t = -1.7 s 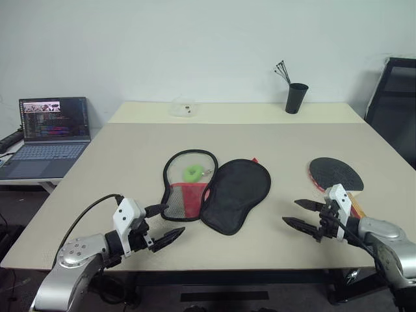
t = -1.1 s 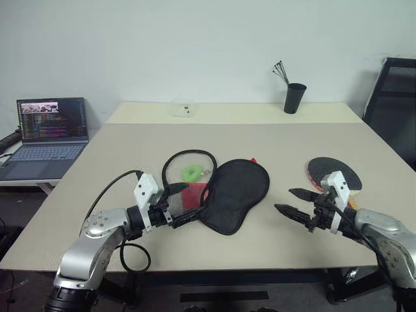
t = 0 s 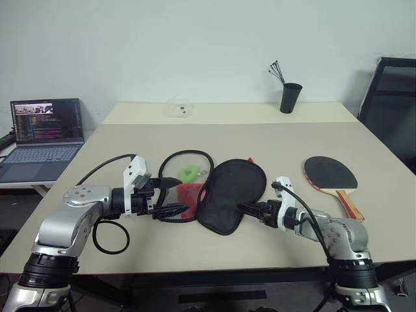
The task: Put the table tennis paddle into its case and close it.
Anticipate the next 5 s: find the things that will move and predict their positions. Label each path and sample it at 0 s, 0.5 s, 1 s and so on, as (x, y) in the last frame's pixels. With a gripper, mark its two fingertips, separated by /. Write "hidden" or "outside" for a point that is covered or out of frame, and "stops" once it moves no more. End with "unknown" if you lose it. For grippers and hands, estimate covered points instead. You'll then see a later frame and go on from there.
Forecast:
black table tennis paddle: (333, 181) (333, 180) (332, 180) (332, 180) (332, 180) (332, 180) (330, 180) (327, 178) (324, 177) (302, 151) (266, 158)
red and black paddle case: (212, 190) (221, 185) (230, 181) (239, 177) stops
green ring zipper pull: (189, 174) (196, 172) (203, 171) (211, 169) stops
left gripper: (183, 182)/(190, 207) (187, 183)/(193, 208) (191, 184)/(196, 209) (194, 183)/(200, 210) (201, 181)/(207, 208) (208, 178)/(213, 207) (213, 178)/(217, 206) (213, 178)/(217, 206) (213, 179)/(218, 207) (208, 180)/(213, 208) (208, 179)/(213, 208)
right gripper: (241, 204)/(238, 206) (248, 193)/(248, 198) (255, 181)/(258, 189) (263, 171)/(268, 183) (295, 169)/(291, 183) (328, 168)/(314, 182) (339, 172)/(325, 188) (337, 175)/(326, 191) (334, 178)/(327, 194) (316, 156)/(305, 171) (277, 160)/(269, 177)

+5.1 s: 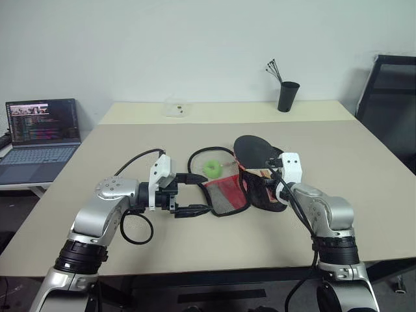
black table tennis paddle: (259, 161) (265, 167) (265, 170) (265, 171) (267, 171) (269, 171) (272, 172) (271, 172) (270, 172) stops
red and black paddle case: (239, 180) (239, 180) (239, 180) (239, 180) (241, 180) (243, 179) (249, 176) (262, 173) (269, 176) (269, 176) (266, 176)
left gripper: (208, 179)/(213, 208) (208, 179)/(213, 208) (208, 181)/(213, 209) (193, 184)/(201, 208) (188, 186)/(194, 198) (200, 186)/(202, 189) (214, 174)/(214, 176) (242, 164)/(243, 166) (245, 161)/(246, 164) (221, 160)/(221, 163) (210, 159)/(210, 162)
right gripper: (268, 163)/(263, 181) (267, 167)/(265, 184) (265, 164)/(259, 180) (269, 168)/(251, 179) (272, 173)/(251, 189) (273, 172)/(255, 194) (281, 170)/(263, 191) (305, 171)/(286, 187) (315, 173)/(294, 185) (303, 175)/(285, 179) (291, 179)/(276, 181)

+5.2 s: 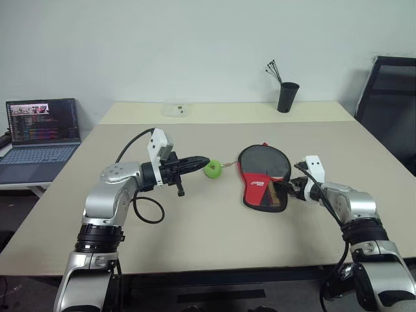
black table tennis paddle: (266, 172) (258, 170) (223, 177) (225, 200) (228, 209) stops
red and black paddle case: (265, 176) (257, 175) (222, 185) (224, 210) (228, 218) stops
green ring zipper pull: (213, 169) (207, 170) (183, 174) (184, 177) (186, 179) (186, 179) (186, 179) (186, 179) (186, 179) (188, 179) (190, 179)
left gripper: (209, 159)/(210, 161) (205, 170)/(206, 172) (192, 198)/(192, 200) (192, 215)/(192, 218) (192, 216)/(192, 219) (192, 215)/(192, 217) (188, 203)/(189, 206) (178, 185)/(185, 190) (173, 166)/(191, 174) (180, 174)/(196, 183) (191, 179)/(193, 181)
right gripper: (286, 181)/(273, 183) (270, 181)/(266, 183) (239, 187)/(235, 189) (240, 213)/(236, 215) (246, 222)/(242, 224) (259, 213)/(241, 223) (250, 193)/(231, 212) (228, 201)/(212, 219) (229, 202)/(212, 218) (229, 201)/(212, 216) (230, 194)/(213, 209)

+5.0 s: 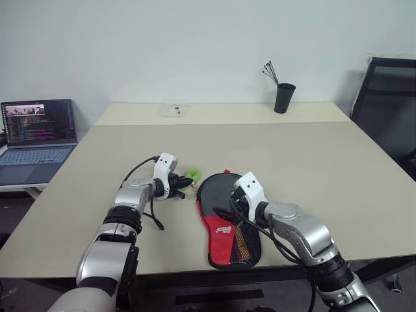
green ring zipper pull: (190, 179) (192, 175) (204, 168) (222, 161) hidden (270, 176) (262, 176) (250, 172) (245, 174) stops
left gripper: (191, 179)/(193, 181) (193, 176)/(195, 178) (204, 168)/(206, 170) (221, 160)/(223, 163) (246, 162)/(247, 165) (264, 173)/(265, 176) (252, 167)/(260, 174) (227, 150)/(246, 164) (228, 167)/(240, 186) (223, 178)/(232, 198) (224, 183)/(233, 204)
right gripper: (230, 194)/(213, 209) (228, 195)/(213, 210) (227, 198)/(212, 213) (226, 202)/(211, 217) (227, 204)/(212, 219) (228, 205)/(213, 220) (227, 204)/(212, 220) (226, 202)/(211, 218) (233, 198)/(216, 217) (261, 172)/(242, 187) (252, 165)/(239, 179)

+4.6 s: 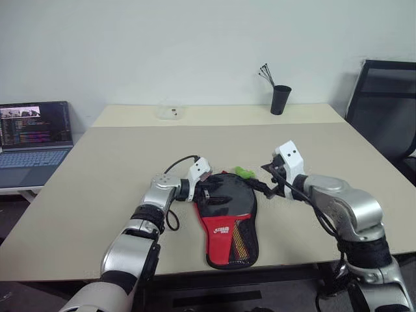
black table tennis paddle: (228, 209) (228, 209) (228, 209) (230, 209) (230, 209) (230, 209) (230, 209) (230, 209) (235, 211) (239, 212) (241, 213)
red and black paddle case: (228, 218) (228, 218) (228, 218) (230, 218) (230, 218) (230, 218) (230, 218) (231, 220) (235, 221) (239, 222) (241, 223)
green ring zipper pull: (245, 174) (245, 174) (245, 173) (246, 173) (248, 172) (256, 175) (264, 177) (271, 190) (280, 205) (286, 220) (285, 236)
left gripper: (223, 179)/(232, 199) (224, 184)/(234, 205) (226, 189)/(235, 211) (229, 190)/(237, 212) (233, 192)/(239, 214) (236, 192)/(242, 214) (239, 193)/(244, 215) (239, 194)/(245, 216) (243, 196)/(249, 218) (248, 198)/(252, 221) (251, 199)/(256, 223)
right gripper: (261, 166)/(244, 180) (250, 165)/(238, 179) (241, 164)/(235, 177) (242, 168)/(239, 175) (246, 170)/(244, 173) (253, 171)/(251, 173) (261, 172)/(259, 174) (268, 187)/(266, 189) (277, 201)/(275, 203) (281, 216)/(280, 218) (279, 231)/(276, 234)

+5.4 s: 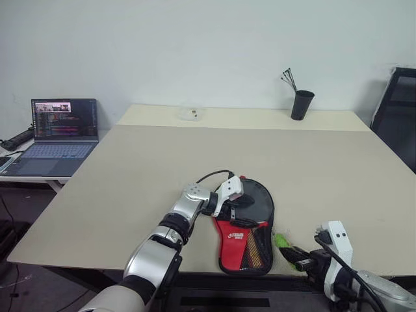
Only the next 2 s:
green ring zipper pull: (288, 251) (283, 284) (276, 285) (266, 285) (256, 284)
right gripper: (283, 246)/(280, 249) (278, 278)/(274, 281) (277, 266)/(273, 272) (276, 248)/(271, 258) (275, 231)/(268, 244)

